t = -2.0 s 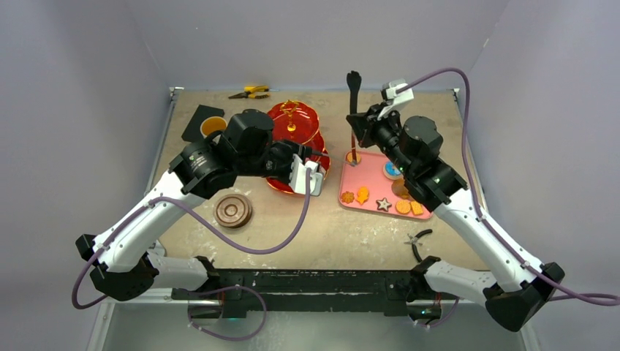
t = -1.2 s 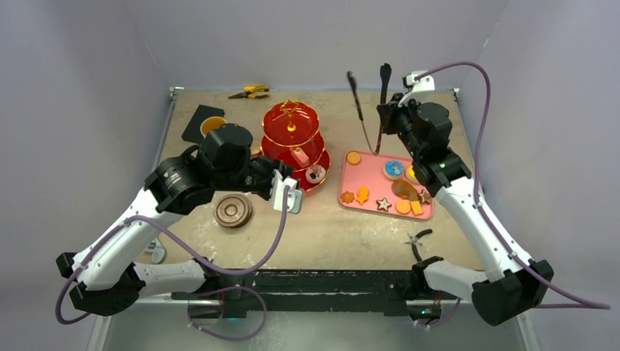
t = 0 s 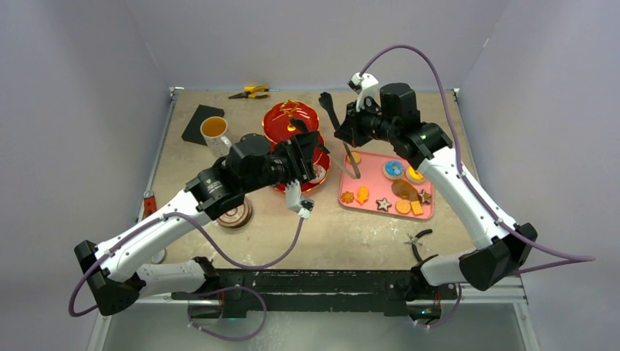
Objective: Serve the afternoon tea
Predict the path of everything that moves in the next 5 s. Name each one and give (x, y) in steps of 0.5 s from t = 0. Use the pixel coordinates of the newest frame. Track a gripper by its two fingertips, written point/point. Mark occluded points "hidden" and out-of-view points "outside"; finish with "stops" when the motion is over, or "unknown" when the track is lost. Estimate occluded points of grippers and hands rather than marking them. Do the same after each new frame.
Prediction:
black-tipped metal tongs: (333, 138) (331, 140) (333, 141) (342, 114) (352, 89) (355, 91) (353, 93) (351, 91) (348, 91) (347, 96) (349, 100)
robot's left gripper: (319, 135)/(311, 140) (317, 129)/(308, 135) (314, 132)/(309, 136) (312, 119)/(313, 127) (319, 109)/(324, 118) stops
robot's right gripper: (337, 132)/(337, 132) (334, 134)/(334, 134) (330, 133)/(337, 130) (347, 100)/(376, 87) (371, 95)/(399, 75) (333, 102)/(354, 84) (323, 105)/(343, 89) (319, 107)/(339, 92) (316, 108)/(334, 93) (321, 114)/(335, 99) (320, 119)/(335, 100)

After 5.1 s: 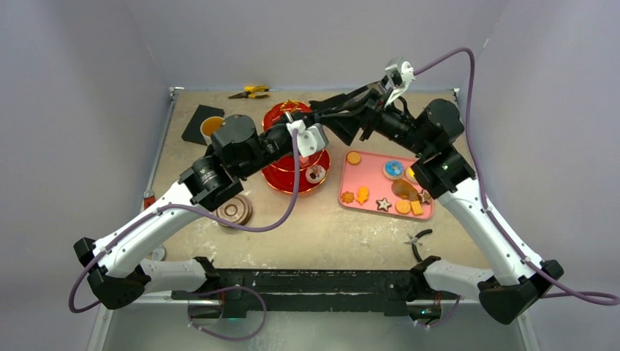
black-tipped metal tongs: (349, 101) (350, 103) (359, 114) (379, 138) (395, 158) (400, 159) (402, 159) (400, 159) (398, 156) (376, 133) (347, 128)
blue donut: (393, 169) (393, 169) (393, 169) (393, 169) hidden hidden hidden hidden hidden (360, 135) (327, 129)
robot's left gripper: (319, 112)/(323, 121) (315, 105)/(325, 125) (306, 90)/(328, 128) (291, 86)/(318, 122) (290, 87)/(319, 120) (288, 88)/(318, 118) (282, 82)/(313, 111) (273, 74)/(306, 100) (265, 78)/(297, 100) (258, 77)/(290, 97) (260, 79)/(291, 100)
robot's right gripper: (320, 117)/(333, 100) (321, 113)/(330, 100) (334, 118)/(344, 111) (366, 140)/(382, 139) (385, 156)/(401, 160) (391, 153)/(408, 160) (395, 152)/(413, 161) (390, 156)/(408, 163) (391, 157)/(405, 162) (359, 131)/(373, 133) (329, 131)/(342, 127)

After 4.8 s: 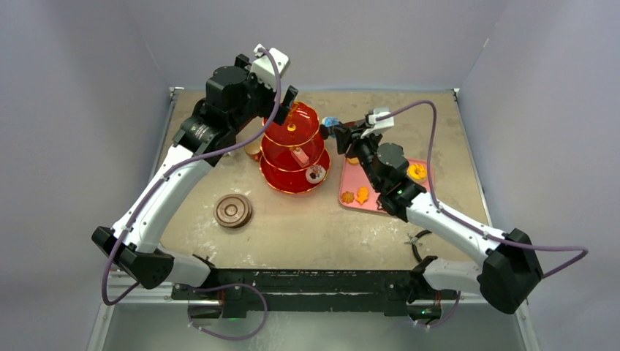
black-tipped metal tongs: (350, 127) (340, 130) (332, 135) (353, 140) (383, 146) (414, 152) (426, 157) (418, 156) (395, 148) (365, 145) (346, 143)
blue donut: (330, 125) (320, 136) (312, 143) (309, 145) stops
yellow donut: (417, 173) (417, 173) (417, 173) hidden hidden hidden hidden hidden (367, 151) (346, 155) (328, 155)
robot's right gripper: (337, 127)/(350, 125) (321, 133)/(333, 128) (315, 137)/(333, 129) (321, 137)/(338, 129) (370, 139)/(387, 140) (405, 150)/(421, 158) (419, 152)/(436, 163) (419, 158)/(432, 167) (398, 148)/(409, 152) (350, 149)/(361, 150) (329, 140)/(340, 139)

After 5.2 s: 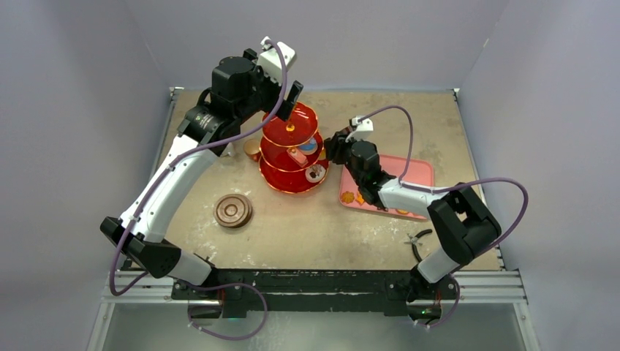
black-tipped metal tongs: (340, 142) (340, 140) (365, 147) (393, 156) (387, 149) (374, 139) (370, 140) (366, 142) (370, 145) (375, 147) (375, 148)
robot's right gripper: (325, 142)/(337, 141) (322, 143)/(340, 142) (346, 143)/(363, 144) (387, 156)/(403, 163) (375, 153)/(392, 159) (365, 139)/(382, 144) (353, 144)/(370, 146) (356, 144)/(370, 146) (362, 149)/(376, 152) (367, 148)/(383, 152) (367, 153)/(382, 157)

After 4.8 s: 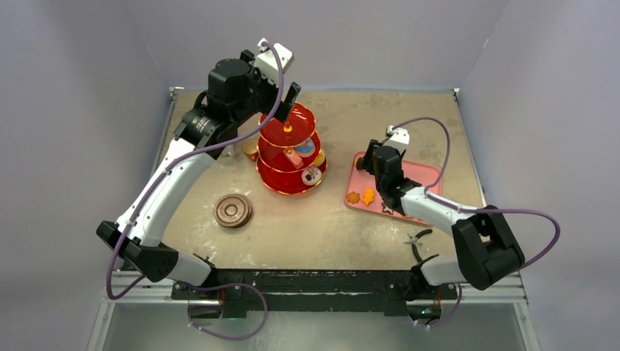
black-tipped metal tongs: (377, 149) (373, 146) (374, 146) (375, 146) (372, 145) (372, 147) (393, 163) (392, 175) (392, 176) (390, 175) (392, 137)
white star cookie: (388, 208) (388, 208) (388, 208) (388, 208) (388, 208) (388, 208) (388, 208) (388, 208) (382, 205) (370, 201) (368, 201)
brown croissant: hidden hidden hidden hidden hidden hidden hidden (414, 193) (409, 194) (401, 196) (400, 195)
robot's left gripper: (265, 77)/(294, 98) (265, 77)/(294, 98) (265, 77)/(294, 98) (265, 77)/(294, 98) (265, 77)/(294, 98) (264, 77)/(294, 98) (265, 77)/(294, 98) (265, 77)/(294, 98) (265, 77)/(294, 98) (266, 78)/(295, 99) (282, 95)/(307, 117)
robot's right gripper: (368, 154)/(384, 158) (365, 148)/(381, 152) (369, 148)/(380, 151) (370, 150)/(385, 153) (365, 152)/(381, 154) (363, 151)/(378, 153) (365, 144)/(378, 146) (366, 142)/(380, 143) (369, 157)/(378, 157) (378, 153)/(378, 153) (392, 117)/(392, 117)

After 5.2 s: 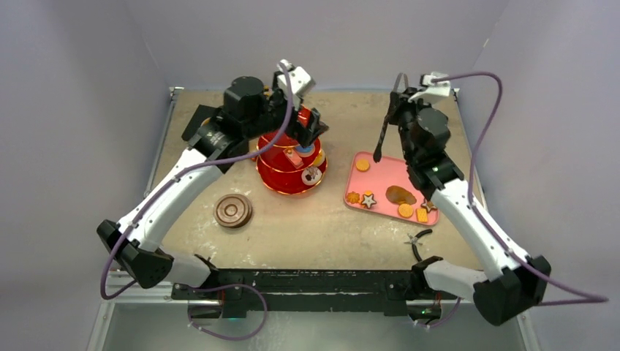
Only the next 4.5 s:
black-tipped metal tongs: (393, 116) (399, 107) (402, 104) (390, 139) (364, 169) (343, 155) (339, 153) (341, 147) (347, 132) (359, 119)
robot's left gripper: (307, 102)/(329, 127) (364, 126)/(380, 154) (375, 132)/(378, 139) (366, 129)/(369, 135) (360, 116)/(361, 117) (351, 128)/(352, 129) (347, 128)/(347, 129) (343, 126)/(344, 127) (341, 126)/(342, 128) (337, 122)/(348, 140)
robot's right gripper: (395, 92)/(395, 92) (404, 81)/(404, 81) (404, 86)/(404, 86) (393, 98)/(397, 98) (374, 112)/(399, 112) (363, 139)/(388, 144) (350, 129)/(369, 134) (343, 141)/(358, 145) (345, 144)/(346, 144) (367, 114)/(367, 115)

